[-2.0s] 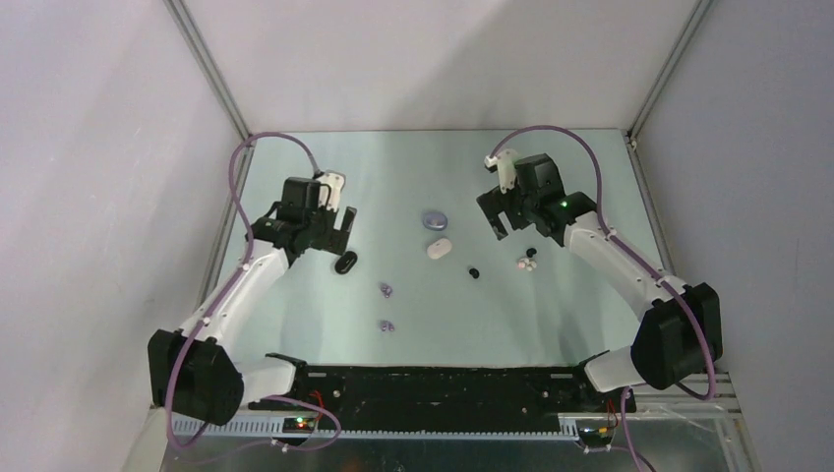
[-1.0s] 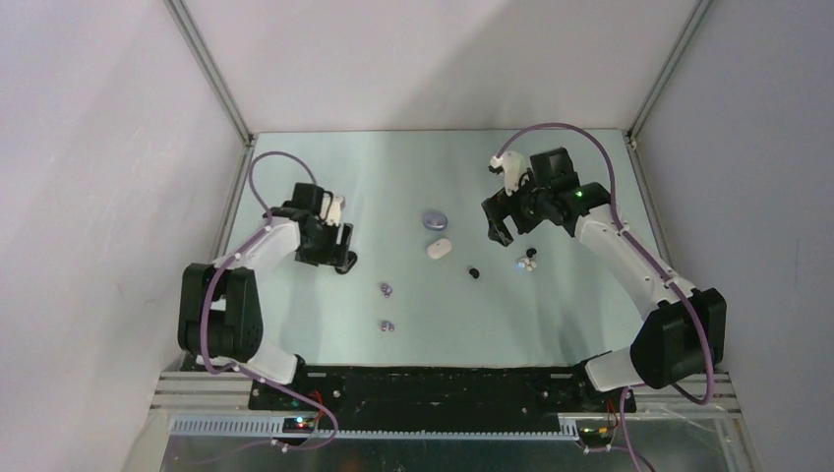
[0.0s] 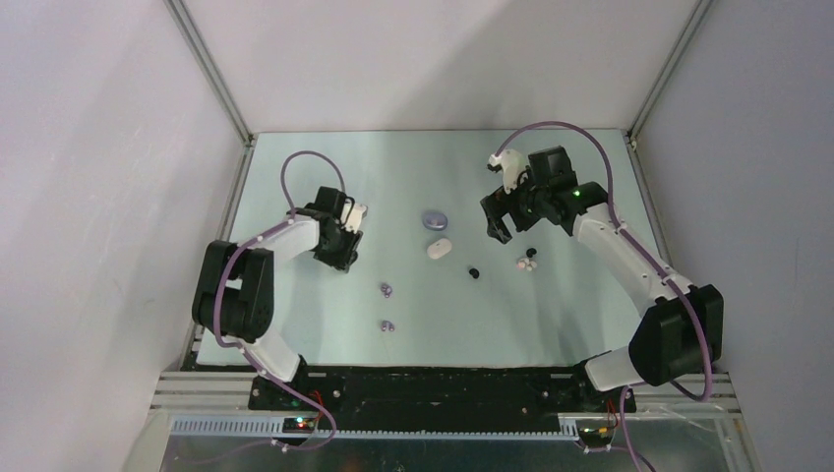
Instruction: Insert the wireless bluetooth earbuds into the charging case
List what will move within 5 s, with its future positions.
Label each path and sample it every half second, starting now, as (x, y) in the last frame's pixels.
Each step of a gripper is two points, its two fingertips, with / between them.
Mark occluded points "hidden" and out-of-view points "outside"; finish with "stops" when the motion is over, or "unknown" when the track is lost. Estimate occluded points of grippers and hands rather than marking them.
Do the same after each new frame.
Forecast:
black charging case: (345, 261) (363, 222) (392, 182) (401, 176) (401, 175) (405, 167) (422, 116) (410, 117) (410, 125) (410, 156) (405, 179)
robot's left gripper: (336, 264)/(347, 269) (351, 225)/(360, 233) (381, 183)/(389, 192) (389, 179)/(398, 188) (390, 177)/(399, 185) (380, 165)/(404, 184) (398, 121)/(407, 127) (409, 129)/(409, 132) (409, 132)/(409, 133) (406, 161)/(408, 165) (398, 181)/(400, 187)
robot's right gripper: (490, 232)/(515, 211) (482, 226)/(508, 208) (436, 169)/(454, 164) (409, 169)/(422, 165) (405, 173)/(410, 172) (409, 168)/(412, 167) (436, 115)/(438, 111) (417, 120)/(419, 115) (418, 129)/(421, 121) (441, 136)/(446, 117) (419, 177)/(421, 160)

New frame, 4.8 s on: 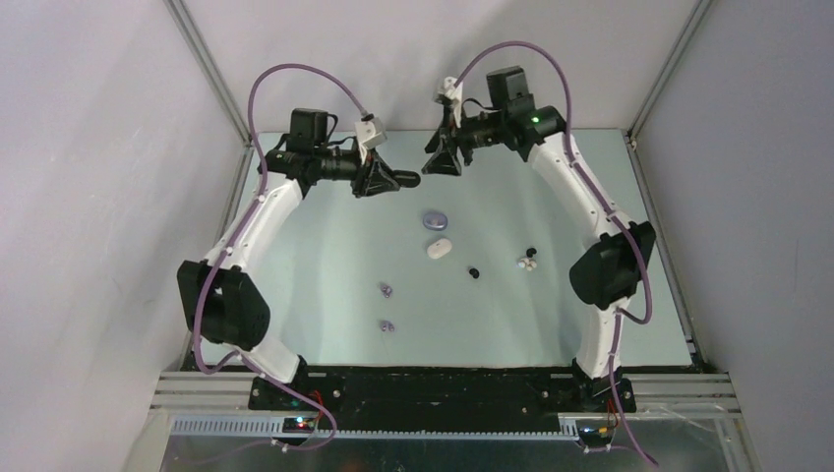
black charging case: (405, 179) (404, 181) (404, 179) (413, 171) (415, 168) (419, 163) (416, 163) (418, 157) (418, 155) (418, 150) (423, 147)
robot's left gripper: (399, 180)/(400, 186) (398, 182)/(400, 188) (399, 181)/(401, 187) (398, 172)/(404, 184) (402, 158)/(409, 172) (395, 164)/(402, 181) (411, 155)/(414, 168) (415, 155)/(417, 165) (418, 157)/(418, 162) stops
robot's right gripper: (423, 170)/(426, 151) (415, 182)/(417, 168) (410, 180)/(410, 177) (421, 169)/(422, 167) (420, 168)/(421, 165) (427, 163)/(427, 161) (423, 162)/(423, 159) (424, 157)/(425, 155) (423, 158)/(424, 153) (424, 156)/(428, 148) (433, 137)/(437, 131)

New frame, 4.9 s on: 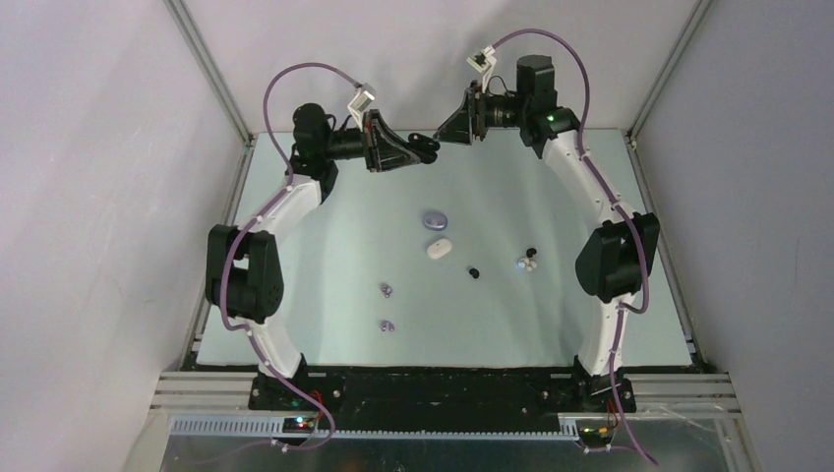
black charging case: (424, 147) (418, 148) (402, 157) (389, 170) (385, 179) (383, 185) (385, 187) (390, 185) (406, 181) (412, 184) (412, 188)
black earbud: (473, 272) (473, 272) (473, 272) (473, 272) (473, 272) (472, 273) (471, 266) (474, 243) (468, 206) (436, 193) (423, 189)
robot's left gripper: (421, 154)/(421, 159) (419, 151)/(420, 155) (394, 164)/(396, 166) (386, 175)/(389, 177) (383, 185)/(386, 187) (382, 193)/(385, 195) (381, 195)/(385, 197) (381, 197)/(385, 199) (403, 185)/(405, 190) (410, 189)/(411, 194) (409, 191)/(410, 197)
robot's right gripper: (433, 137)/(437, 131) (442, 135)/(446, 126) (481, 207)/(485, 198) (480, 265)/(482, 262) (479, 271)/(482, 269) (476, 272)/(479, 270) (469, 276)/(473, 272) (470, 276)/(470, 276) (471, 203)/(471, 203) (431, 185)/(431, 185) (423, 184)/(423, 184)

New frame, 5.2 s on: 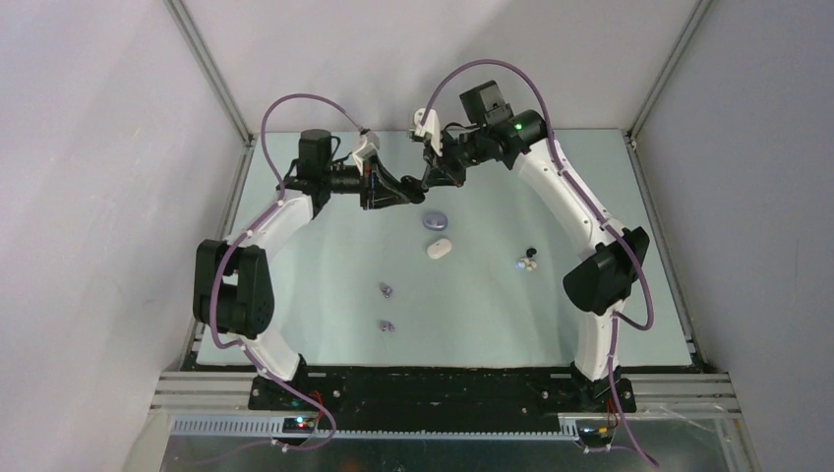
black charging case: (412, 189) (412, 192) (411, 187) (410, 183) (409, 186) (409, 185) (410, 183) (405, 181) (397, 182) stops
robot's left gripper: (409, 193)/(410, 199) (409, 196)/(409, 201) (408, 186)/(409, 192) (408, 187)/(408, 193) (407, 191)/(408, 197) (407, 190)/(408, 196) (407, 187)/(407, 193) (400, 185)/(401, 190) (391, 188)/(393, 192) stops
robot's right gripper: (422, 184)/(422, 184) (422, 186)/(422, 186) (422, 187)/(422, 187) (419, 186)/(419, 186) (417, 190)/(417, 190) (415, 192)/(416, 187) (430, 189)/(431, 177) (503, 227)/(503, 219) (522, 236)/(521, 229) (526, 243)/(523, 235) (527, 248)/(523, 241)

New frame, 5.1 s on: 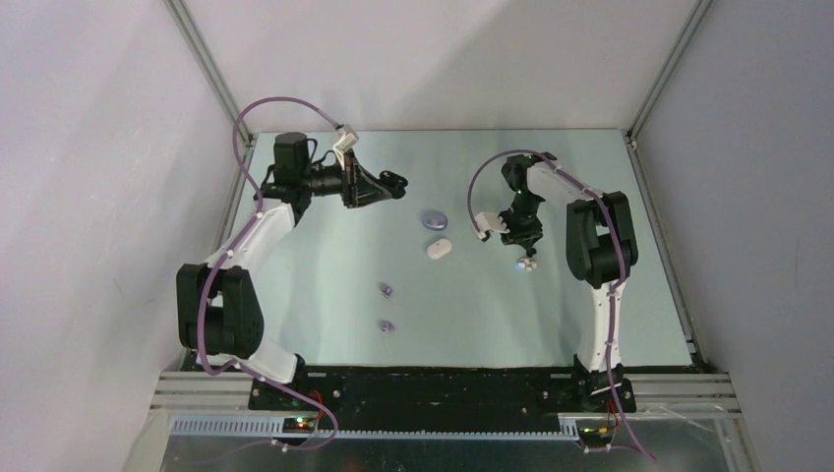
black charging case: (392, 184) (392, 183) (392, 183) (392, 184) (396, 178) (402, 173) stops
black earbud: (530, 252) (531, 252) (532, 249) (532, 243) (507, 212) (455, 178) (417, 161) (412, 161) stops
robot's left gripper: (388, 189)/(391, 193) (388, 189)/(390, 193) (388, 189)/(391, 193) (388, 190)/(391, 193) (392, 183)/(395, 187) (403, 177)/(406, 180) stops
robot's right gripper: (528, 249)/(523, 242) (530, 251)/(526, 245) (531, 252)/(531, 251) (531, 244)/(531, 244) (507, 202)/(507, 202) (452, 159)/(452, 159) (416, 156)/(416, 156) (414, 154)/(414, 154) (409, 155)/(409, 155) (407, 157)/(407, 157) (406, 161)/(406, 161)

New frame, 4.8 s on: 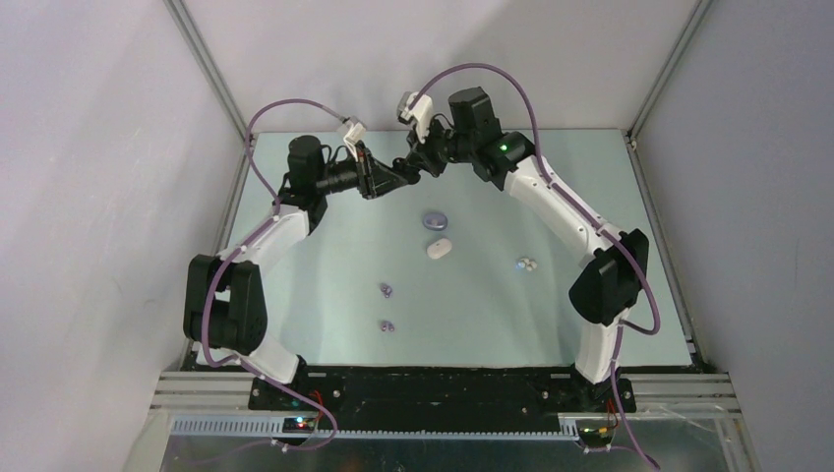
black charging case: (407, 171) (407, 172) (407, 172) (407, 172) (408, 173) (408, 174) (407, 172) (409, 174) (407, 184) (406, 195) (405, 198)
robot's left gripper: (404, 176)/(407, 180) (405, 178)/(408, 181) (405, 178)/(408, 182) (405, 179)/(408, 182) (405, 179)/(408, 182) (406, 180)/(408, 183) (406, 178)/(408, 182) (406, 178)/(408, 183) (404, 188)/(406, 194) (403, 200)/(404, 206) (402, 201)/(403, 208)
robot's right gripper: (406, 161)/(406, 161) (404, 164)/(404, 164) (403, 165)/(403, 165) (404, 165)/(404, 165) (405, 166)/(406, 165) (405, 170)/(406, 166) (404, 177)/(409, 166) (427, 172)/(430, 158) (412, 187)/(412, 180) (407, 192)/(406, 187) (404, 198)/(404, 192)

